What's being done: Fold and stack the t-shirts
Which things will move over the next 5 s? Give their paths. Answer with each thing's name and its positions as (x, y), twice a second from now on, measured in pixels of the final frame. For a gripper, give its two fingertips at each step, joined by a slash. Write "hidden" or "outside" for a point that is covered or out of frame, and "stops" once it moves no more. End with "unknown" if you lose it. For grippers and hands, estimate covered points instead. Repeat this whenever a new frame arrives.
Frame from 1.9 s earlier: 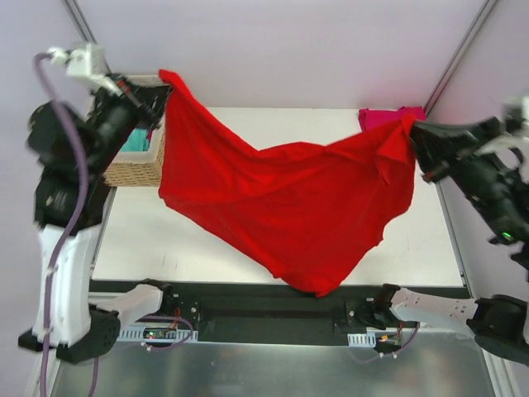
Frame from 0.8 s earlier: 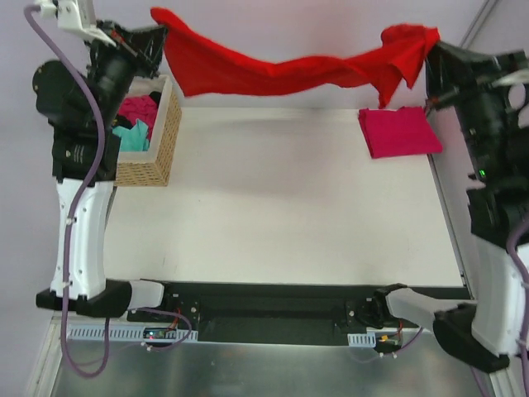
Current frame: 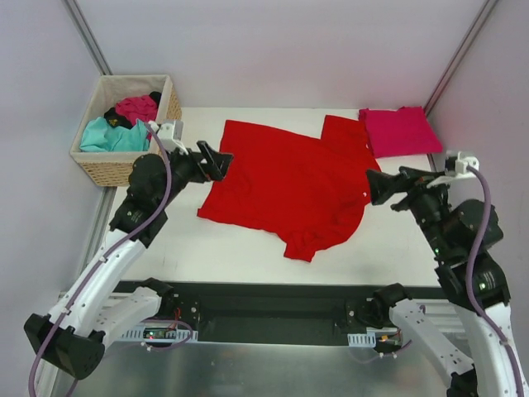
red t-shirt: (293, 184) (293, 184) (293, 184) (290, 196) (287, 228) stops
robot's left gripper: (205, 152)/(232, 154) (236, 143)/(260, 140) (232, 169)/(255, 164) (223, 193)/(247, 186) (213, 231)/(239, 222) (198, 138)/(226, 126) (192, 167)/(215, 155) (203, 163)/(217, 154) (208, 164)/(213, 161) stops
robot's right gripper: (366, 168)/(398, 166) (316, 156)/(343, 157) (314, 176)/(338, 180) (296, 216)/(322, 215) (302, 248)/(329, 244) (329, 136)/(360, 142) (350, 122)/(376, 130) (344, 129)/(369, 136) (345, 141)/(368, 149) (345, 139)/(366, 150) (345, 136)/(365, 147)

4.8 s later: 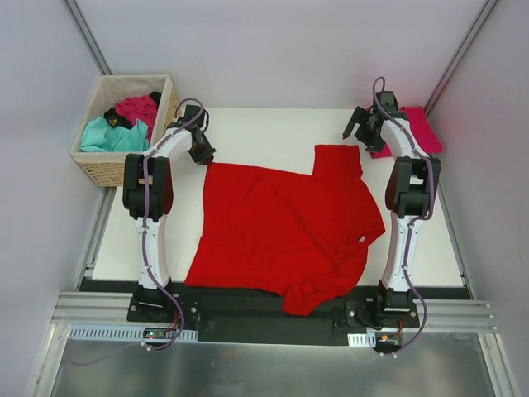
red t-shirt: (287, 229) (287, 229) (287, 229) (287, 229) (287, 229) (277, 192) (286, 177) (295, 280) (281, 331) (271, 328) (288, 239)
robot's left gripper: (211, 162)/(211, 162) (211, 165)/(212, 164) (211, 163)/(211, 163) (211, 164)/(211, 163) (207, 164)/(208, 164) (187, 103)/(187, 102) (141, 138)/(141, 138) (114, 187)/(115, 187) (27, 323)/(28, 324) (129, 168)/(130, 168) (190, 130)/(190, 130)
robot's right gripper: (345, 138)/(366, 149) (346, 142)/(362, 151) (354, 143)/(364, 150) (353, 144)/(357, 147) (354, 147)/(354, 147) (381, 75)/(381, 75) (447, 130)/(447, 130) (496, 225)/(496, 225) outside (506, 195)/(506, 195) (379, 96)/(379, 96)

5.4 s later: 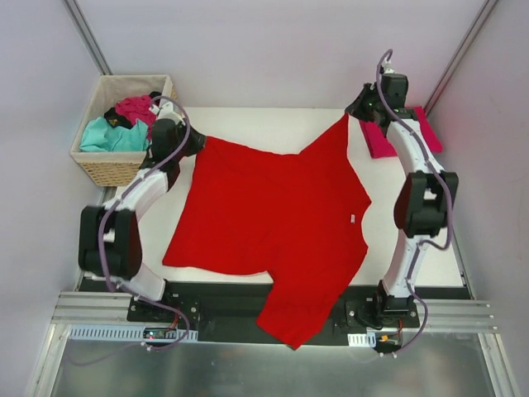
red t-shirt: (278, 219) (275, 217) (270, 217) (270, 217) (271, 214) (276, 207) (288, 198) (299, 195) (299, 195) (298, 192) (290, 181)
robot's left gripper: (205, 136)/(205, 136) (204, 119)/(204, 119) (181, 130)/(192, 121) (189, 141)/(209, 123) (204, 171)/(226, 157) (202, 173)/(224, 159) (200, 176)/(223, 162) (220, 179)/(244, 168) (234, 196)/(257, 186) (235, 199)/(258, 189) (224, 185)/(244, 171)
robot's right gripper: (348, 109)/(348, 109) (342, 109)/(342, 109) (335, 105)/(351, 115) (303, 129)/(326, 135) (305, 196)/(329, 199) (307, 175)/(330, 181) (323, 158)/(345, 168) (319, 165)/(345, 172) (316, 193)/(342, 197) (311, 200)/(336, 203) (303, 183)/(328, 186)

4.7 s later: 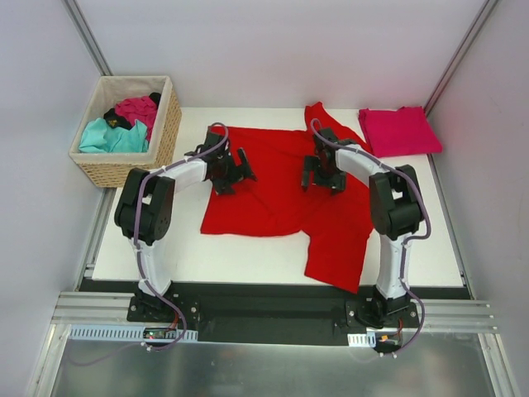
red t-shirt: (296, 189) (287, 178) stops
robot's left gripper: (233, 191)/(254, 179) (216, 177)/(235, 162) (223, 181)/(245, 168) (201, 214)/(226, 203) (192, 227)/(216, 214) (191, 223)/(209, 210) (194, 218)/(199, 214) (192, 217)/(192, 216) stops
robot's right gripper: (307, 191)/(331, 194) (302, 174)/(325, 179) (306, 187)/(332, 190) (317, 233)/(344, 233) (330, 245)/(356, 247) (331, 248)/(357, 249) (330, 250)/(356, 251) (329, 250)/(355, 251) (328, 264)/(353, 268) (324, 271)/(344, 276) (326, 275)/(332, 277)

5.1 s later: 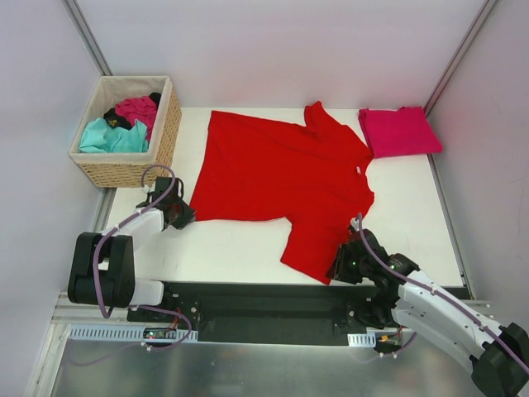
red t-shirt: (287, 179) (287, 179) (287, 176) (288, 171) (289, 165) (289, 162) (289, 159) (288, 158) (289, 157) (287, 162) (286, 174)
robot's left gripper: (193, 218)/(193, 218) (193, 218)/(193, 218) (193, 213)/(193, 213) (192, 193)/(192, 192) (193, 177)/(193, 177) (195, 163)/(196, 162) (196, 164)/(196, 164) (192, 164)/(192, 164) (188, 157)/(189, 157) (193, 173)/(193, 173) (186, 194)/(186, 194)
robot's right gripper: (327, 276)/(332, 277) (327, 275)/(327, 275) (333, 261)/(333, 261) (350, 224)/(350, 224) (370, 195)/(370, 195) (372, 172)/(372, 172) (349, 138)/(349, 138) (342, 133)/(342, 133) (349, 137)/(349, 137) (354, 154)/(354, 154) (387, 200)/(387, 200)

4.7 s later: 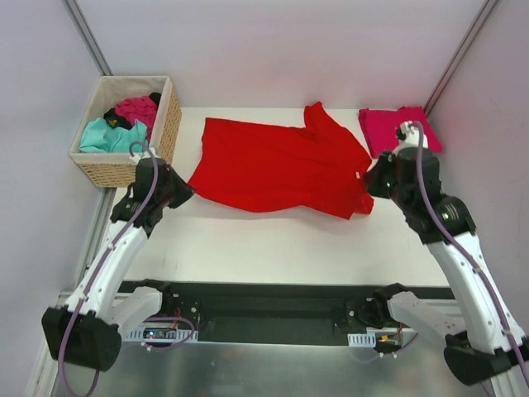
red t-shirt: (286, 165) (287, 182) (287, 193) stops
robot's left gripper: (193, 189)/(193, 188) (184, 199)/(185, 199) (185, 202)/(186, 202) (185, 201)/(185, 200) (187, 200)/(188, 200) (188, 195)/(189, 195) stops
robot's right gripper: (366, 175)/(366, 175) (392, 213)/(392, 213) (375, 196)/(375, 196) (348, 243)/(370, 247) (344, 263)/(362, 271) (344, 267)/(361, 276) (349, 270)/(354, 273) (349, 271)/(355, 274) (350, 266)/(364, 273) (352, 268)/(366, 275) (352, 271)/(364, 276)

